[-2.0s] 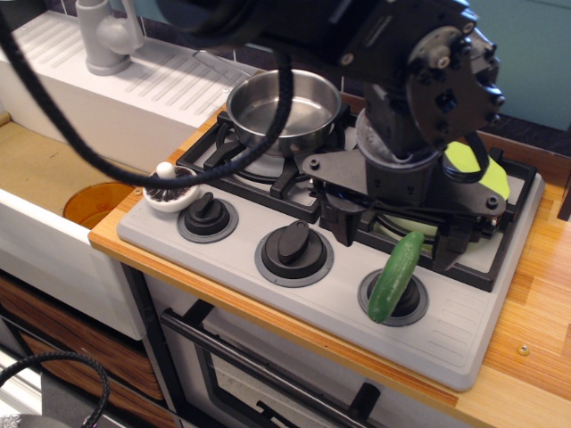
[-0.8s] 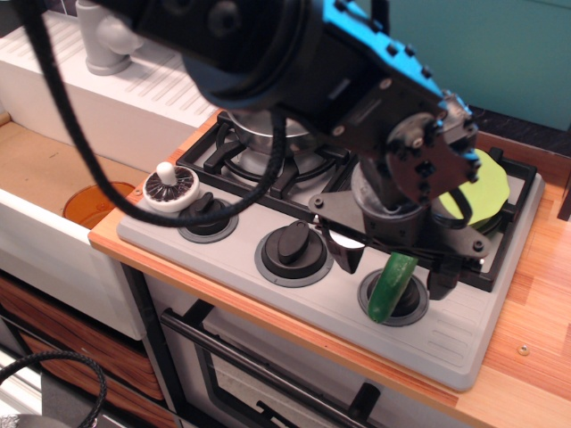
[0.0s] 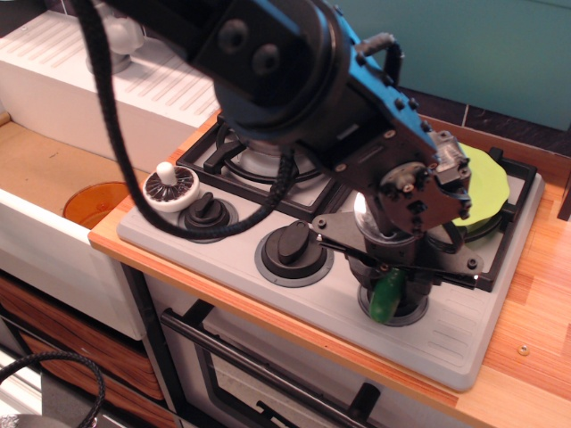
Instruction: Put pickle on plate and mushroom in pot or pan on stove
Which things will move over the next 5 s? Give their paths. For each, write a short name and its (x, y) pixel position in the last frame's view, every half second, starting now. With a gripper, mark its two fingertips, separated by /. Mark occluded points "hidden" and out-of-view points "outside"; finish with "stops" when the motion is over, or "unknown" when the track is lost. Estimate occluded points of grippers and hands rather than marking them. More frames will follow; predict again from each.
green pickle: (394, 276) (391, 267) (432, 209) (481, 151) (467, 124) (454, 153) (438, 182) (424, 179) (401, 172) (407, 174) (407, 174)
black robot gripper: (372, 291)/(408, 302) (366, 279)/(403, 293) (403, 225)/(448, 235) (453, 171)/(494, 180) (443, 145)/(482, 152) (427, 171)/(472, 180) (401, 200)/(472, 214) (362, 154)/(436, 168) (346, 127)/(424, 145) (339, 131)/(416, 151) (194, 83)/(265, 111)

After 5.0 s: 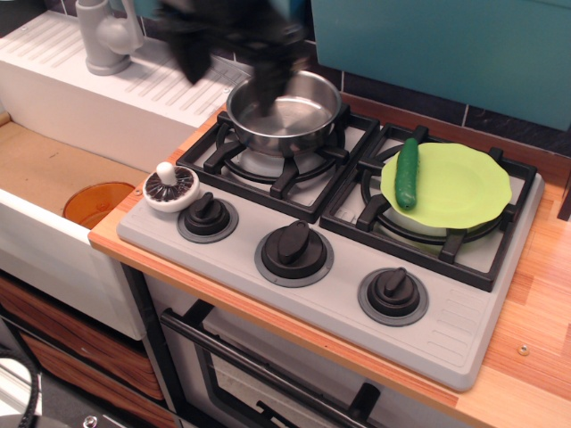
white mushroom: (170, 188) (170, 188) (170, 188) (171, 187) (173, 184) (175, 183) (176, 183) (178, 182) (183, 181) (183, 180) (179, 173)
black robot gripper: (194, 83)/(265, 111) (158, 88)/(220, 121) (156, 118)/(219, 145) (155, 161)/(213, 188) (148, 181)/(207, 208) (136, 164)/(197, 190) (122, 143)/(182, 169) (147, 167)/(203, 193) (162, 182)/(212, 208) (163, 182)/(210, 205) (158, 176)/(207, 196)

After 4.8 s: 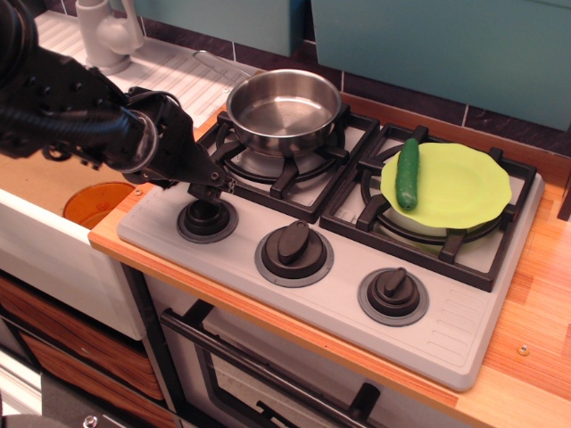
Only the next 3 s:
white mushroom: (181, 179) (175, 163) (190, 98) (253, 65) (285, 97) (293, 116) (290, 116)
black robot gripper: (163, 183)/(208, 202) (151, 166)/(205, 187) (163, 102)/(225, 121) (226, 70)/(284, 89) (249, 60)/(309, 79) (257, 63)/(323, 82) (223, 53)/(290, 72)

